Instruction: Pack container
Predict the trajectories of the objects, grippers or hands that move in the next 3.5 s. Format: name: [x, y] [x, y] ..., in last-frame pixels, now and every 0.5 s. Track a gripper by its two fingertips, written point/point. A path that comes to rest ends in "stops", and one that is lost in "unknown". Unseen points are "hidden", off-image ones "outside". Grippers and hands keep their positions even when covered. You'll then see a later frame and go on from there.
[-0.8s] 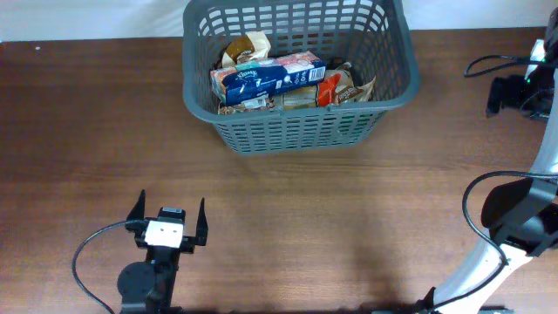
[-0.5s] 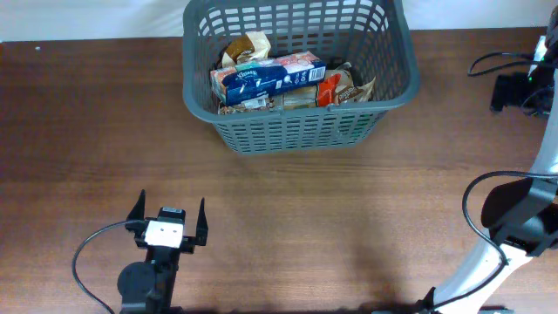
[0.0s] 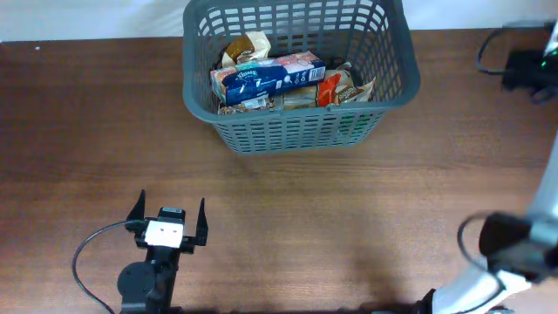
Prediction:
robot's right gripper: [514, 74]/outside [518, 8]/outside [460, 84]/[534, 78] [416, 164]/[474, 151] [400, 181]/[451, 170] [393, 188]/[441, 177] [386, 193]/[431, 183] [386, 193]/[430, 184]

